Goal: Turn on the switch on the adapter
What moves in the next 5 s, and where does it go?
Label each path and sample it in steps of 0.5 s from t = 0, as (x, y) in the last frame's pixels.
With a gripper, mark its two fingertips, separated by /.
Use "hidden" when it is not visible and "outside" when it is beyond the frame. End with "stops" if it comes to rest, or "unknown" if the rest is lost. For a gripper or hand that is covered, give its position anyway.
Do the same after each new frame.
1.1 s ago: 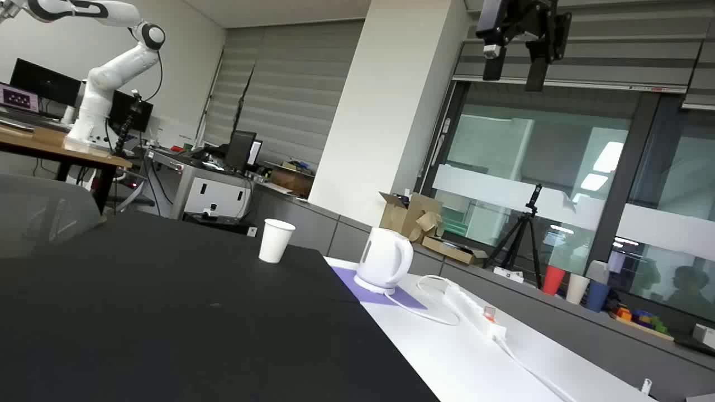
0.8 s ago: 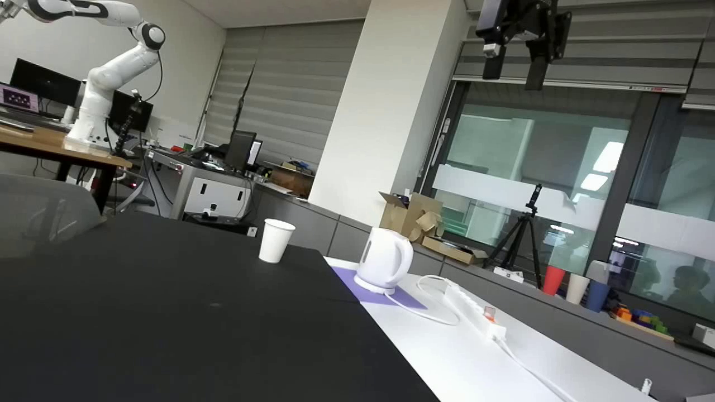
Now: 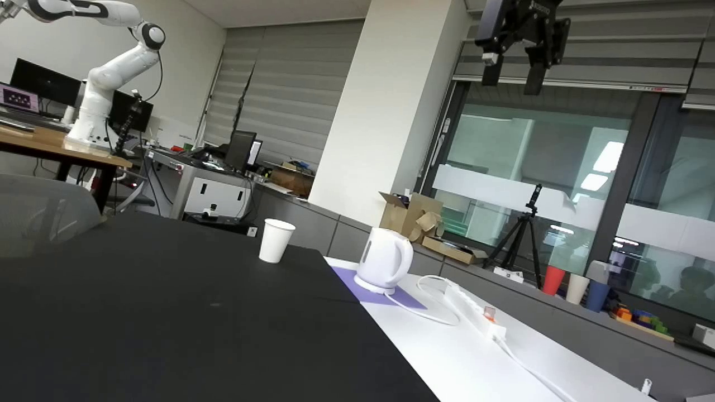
gripper: (528, 95)/(490, 86) (521, 161)/(498, 160) (516, 202)/(512, 202) (524, 206)/(524, 206) (523, 206)/(523, 206) (518, 212)/(518, 212) (505, 248)/(505, 248) (498, 269)/(498, 269) (499, 287)/(499, 287) (499, 295)/(499, 295) (499, 295)/(499, 295)

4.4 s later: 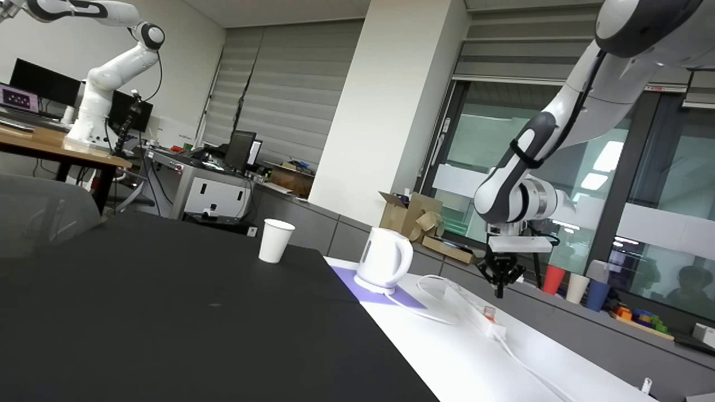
gripper: (499, 295)/(499, 295) (499, 295)/(499, 295) (499, 302)/(498, 302) (497, 314)/(497, 314) (493, 316)/(493, 316) (494, 318)/(494, 318) (499, 320)/(498, 320) (504, 323)/(504, 323) (506, 324)/(506, 324) (505, 319)/(505, 319) (499, 286)/(499, 286)

